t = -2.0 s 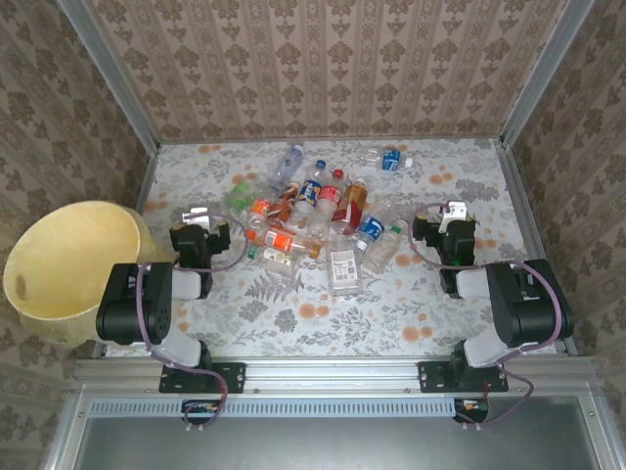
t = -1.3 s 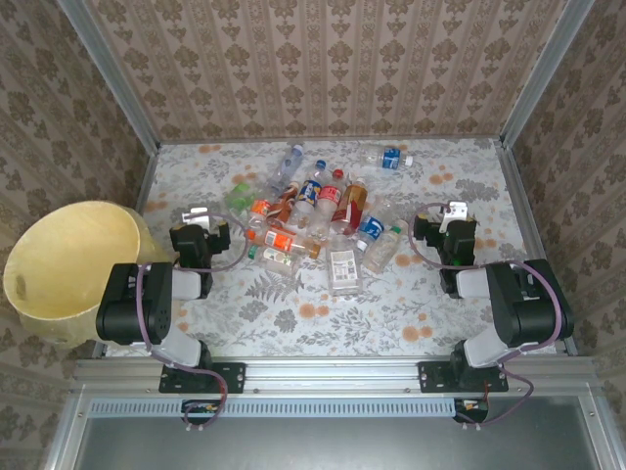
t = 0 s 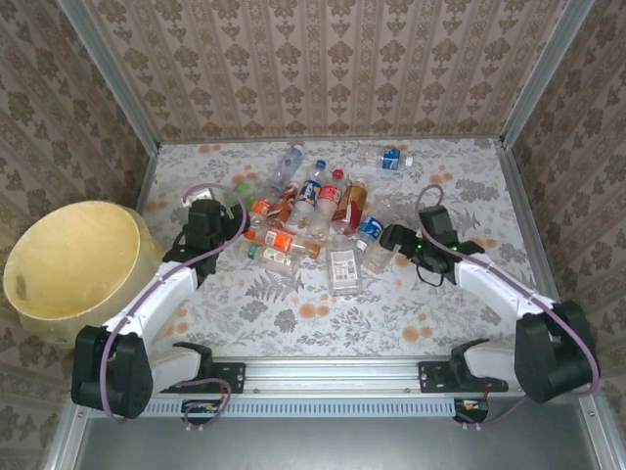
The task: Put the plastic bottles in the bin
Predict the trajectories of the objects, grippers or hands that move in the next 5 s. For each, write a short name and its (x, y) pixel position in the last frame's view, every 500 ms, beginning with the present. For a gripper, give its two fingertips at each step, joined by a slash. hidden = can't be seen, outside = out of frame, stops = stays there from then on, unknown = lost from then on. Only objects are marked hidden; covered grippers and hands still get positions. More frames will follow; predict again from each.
clear bottle with white cap and green band: (384, 247) (383, 248) hidden hidden (380, 214) (349, 208) (333, 207) (280, 184) (213, 157) (133, 155) hidden
robot's left gripper: (204, 223)/(237, 210) (206, 224)/(238, 210) (206, 230)/(238, 217) (215, 219)/(247, 206) (275, 207)/(302, 202) (326, 209)/(351, 212) (331, 210)/(346, 209) (290, 197)/(307, 196) (211, 161)/(236, 162) (84, 193)/(111, 185) (90, 246)/(108, 229)
robot's right gripper: (386, 238)/(415, 252) (364, 249)/(395, 262) (383, 259)/(408, 268) (392, 256)/(411, 260) (372, 232)/(389, 232) (338, 233)/(353, 229) (324, 230)/(339, 223) (323, 227)/(349, 212) (346, 208)/(380, 202) (358, 208)/(392, 203) (358, 208)/(392, 204)

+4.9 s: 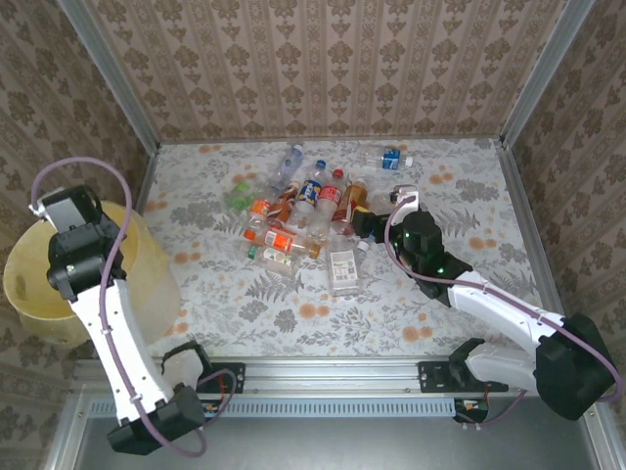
clear bottle with white cap and green band: hidden (110, 224) (123, 225) (129, 252) (133, 257) (135, 258) hidden hidden hidden (137, 258) (137, 258)
square clear bottle with white label: (343, 265) (343, 265) (343, 265) (343, 265) (343, 265) (343, 264) (343, 262) (344, 249) (345, 232) (335, 209) (322, 203)
yellow bin: (88, 274) (98, 270) (106, 266) stops
robot's left gripper: (74, 242)/(96, 226) (103, 231)/(117, 214) (104, 220)/(122, 195) (103, 230)/(123, 199) (107, 227)/(133, 195) (121, 211)/(153, 183) (166, 192)/(202, 174) (201, 184)/(237, 171) (254, 193)/(286, 187) (296, 210)/(322, 208) (308, 214)/(331, 210)
robot's right gripper: (360, 207)/(393, 203) (358, 209)/(391, 204) (358, 213)/(391, 209) (358, 233)/(390, 229) (336, 268)/(368, 263) (326, 279)/(359, 272) (329, 282)/(361, 277) (338, 282)/(366, 278) (335, 257)/(362, 253) (321, 235)/(344, 229) (308, 231)/(329, 222)

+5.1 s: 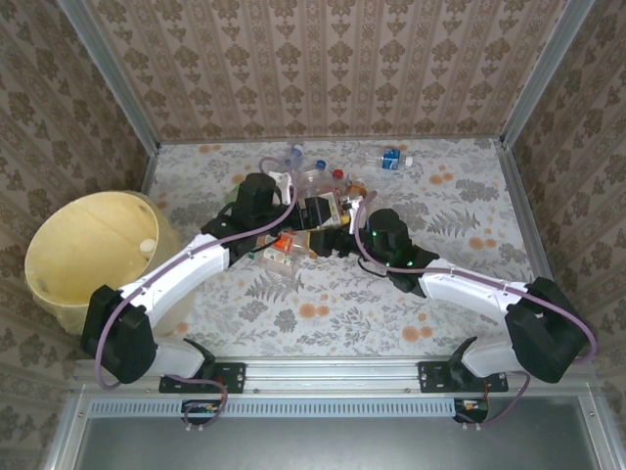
square clear bottle with white label: (321, 203) (319, 202) (291, 202) (246, 181) hidden hidden hidden hidden hidden hidden hidden
robot's left gripper: (312, 212)/(331, 208) (313, 208)/(326, 205) (290, 209)/(306, 205) (245, 186)/(264, 183) (183, 171)/(209, 170) (99, 174)/(130, 171) (46, 232)/(74, 220) (52, 272)/(76, 252) (53, 265)/(82, 239) (101, 205)/(138, 185) (213, 169)/(257, 166)
robot's right gripper: (308, 232)/(328, 222) (304, 234)/(327, 221) (313, 232)/(338, 214) (335, 223)/(367, 212) (345, 215)/(378, 209) (348, 212)/(381, 209) (347, 212)/(380, 210) (342, 211)/(374, 207) (337, 216)/(369, 212) (338, 217)/(369, 214) (353, 222)/(384, 220)

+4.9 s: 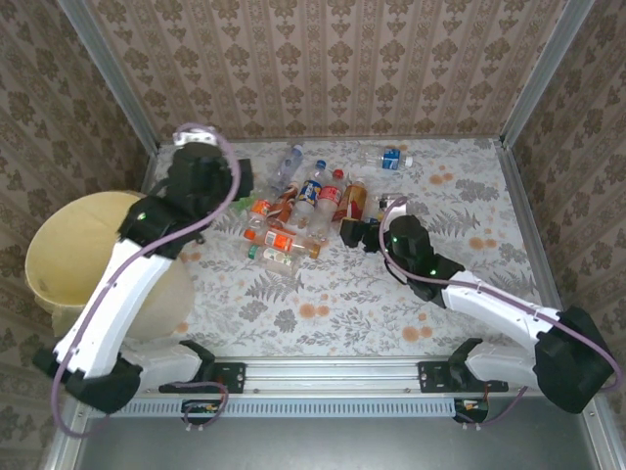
clear bottle with green cap: (275, 259) (275, 259) (275, 259) (274, 261) (271, 266) (267, 269) (263, 256) (243, 237) (193, 201) (142, 164) (80, 182)
robot's left gripper: (194, 169)/(238, 165) (238, 197)/(276, 189) (257, 252)/(285, 230) (260, 272)/(284, 249) (254, 280)/(274, 263) (258, 273)/(279, 263) (260, 265)/(278, 259) (252, 237)/(270, 232) (216, 198)/(236, 193) (162, 178)/(186, 172) (93, 202)/(120, 191)
robot's right gripper: (346, 219)/(378, 217) (365, 230)/(396, 230) (368, 234)/(399, 233) (368, 233)/(399, 232) (367, 234)/(398, 233) (366, 236)/(397, 235) (361, 239)/(391, 235) (344, 240)/(372, 232) (340, 239)/(367, 230) (336, 237)/(364, 228) (332, 238)/(359, 227)

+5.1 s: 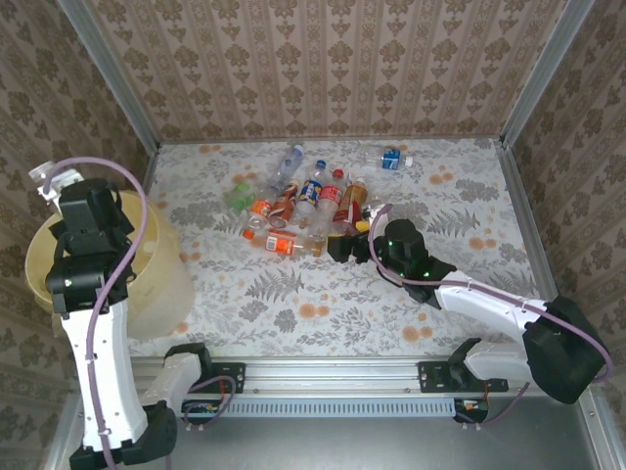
clear bottle with green cap: (63, 192) hidden (123, 255) (121, 256) hidden hidden hidden hidden (120, 257) stops
robot's left gripper: (71, 221)/(97, 207) (88, 250)/(108, 234) (103, 257)/(127, 234) (98, 259)/(130, 227) (143, 210)/(177, 189) (199, 191)/(232, 179) (202, 188)/(235, 176) (211, 188)/(244, 177) (243, 194)/(276, 187) (291, 201)/(320, 197) (337, 217)/(359, 215)
robot's right gripper: (328, 236)/(356, 225) (326, 237)/(353, 226) (325, 239)/(352, 228) (330, 234)/(359, 225) (359, 225)/(391, 228) (366, 226)/(394, 232) (363, 225)/(387, 230) (367, 226)/(386, 230) (373, 234)/(392, 236) (357, 231)/(375, 231) (339, 231)/(354, 228)

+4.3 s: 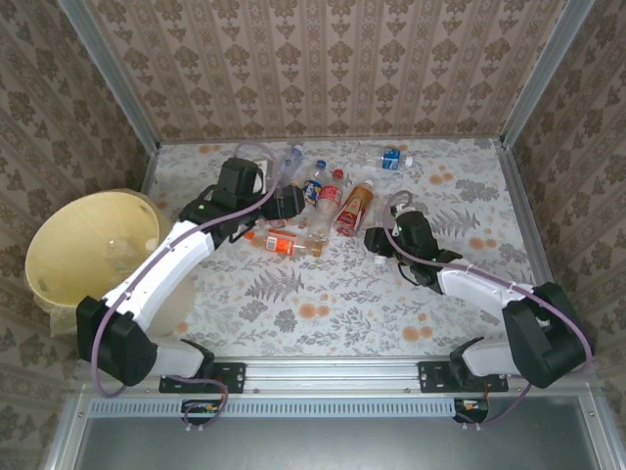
clear water bottle with blue label: (383, 230) (369, 228) (355, 227) (341, 225) (309, 220) (275, 214) (254, 211) hidden hidden hidden hidden
robot's left gripper: (266, 202)/(298, 198) (318, 209)/(344, 207) (341, 216)/(362, 213) (347, 214)/(360, 212) (325, 206)/(339, 203) (283, 198)/(302, 197) (225, 181)/(250, 183) (122, 173)/(153, 169) (55, 237)/(81, 223) (63, 270)/(93, 244) (73, 250)/(110, 217)
robot's right gripper: (369, 233)/(387, 234) (347, 231)/(363, 229) (334, 233)/(348, 229) (329, 236)/(347, 230) (329, 240)/(352, 228) (352, 226)/(383, 222) (355, 223)/(387, 225) (357, 220)/(389, 222) (358, 211)/(390, 212) (357, 210)/(390, 209) (358, 206)/(390, 209)

